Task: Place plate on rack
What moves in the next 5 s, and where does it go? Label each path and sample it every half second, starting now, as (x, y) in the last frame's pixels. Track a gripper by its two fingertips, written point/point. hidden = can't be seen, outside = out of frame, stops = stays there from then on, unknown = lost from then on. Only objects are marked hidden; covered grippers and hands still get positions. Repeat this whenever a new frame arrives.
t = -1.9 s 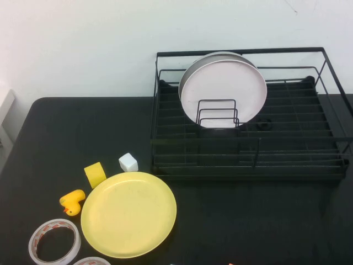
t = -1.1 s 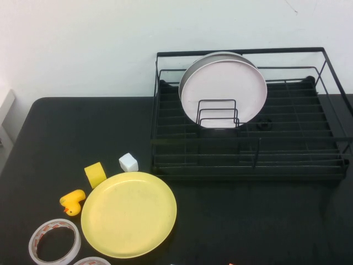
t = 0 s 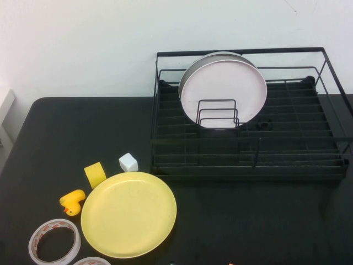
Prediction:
yellow plate: (129, 215) (129, 215) (129, 215) (129, 215) (129, 215) (129, 215) (129, 216) (130, 220) (133, 220) (136, 221) (146, 218)
robot's left gripper: outside outside outside (12, 232)/(24, 231) (74, 209)/(89, 210) (73, 222)/(96, 221) (82, 218)/(104, 216) (85, 222)/(105, 220) (97, 217)/(99, 217) (97, 213)/(98, 213) (110, 206)/(110, 206)

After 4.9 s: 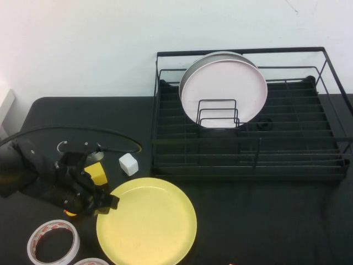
yellow plate: (147, 224) (145, 192) (202, 197) (254, 203) (277, 208) (278, 189) (282, 137) (275, 79) (257, 60) (241, 62) (232, 69)
robot's left gripper: (109, 209)/(110, 209) (104, 170)/(105, 170) (135, 138)/(135, 138) (206, 163)/(207, 163) (225, 157)/(225, 157) (220, 140)/(224, 145) (191, 104)/(224, 124) (115, 74)/(116, 74) (88, 169)/(88, 169) (110, 185)/(110, 185) (111, 185)/(111, 185)
robot's right gripper: outside outside outside outside (319, 194)/(327, 174) (311, 189)/(314, 184) (319, 138)/(323, 132) (304, 70)/(308, 64) (282, 52)/(284, 46) (266, 58)/(268, 52) (252, 60)/(254, 54)

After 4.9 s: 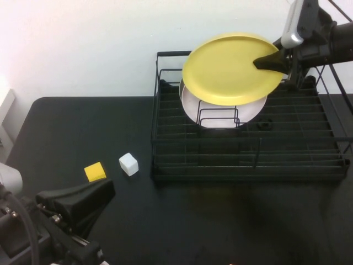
yellow plate: (233, 69) (228, 71) (222, 73) (221, 83) (221, 96) (221, 109) (221, 108) (221, 103) stops
robot's right gripper: (256, 63)/(258, 57) (240, 62)/(242, 56) (244, 65)/(246, 59) (246, 68)/(248, 63) (240, 56)/(251, 41) (247, 60)/(247, 59) (231, 101)/(231, 101) (233, 83)/(233, 83) (234, 51)/(234, 51) (293, 19)/(293, 19) outside

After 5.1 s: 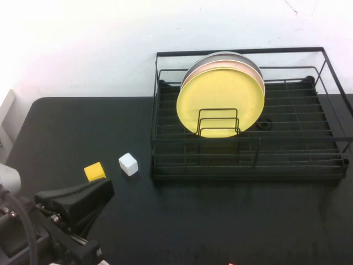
robot's left gripper: (110, 185)/(110, 185) (110, 185)/(110, 185) (110, 185)/(110, 185) (110, 185)/(110, 185) (110, 185)/(110, 185) (110, 185)/(110, 185) (110, 190)/(110, 190) (79, 206)/(79, 206) (28, 211)/(28, 211) outside outside

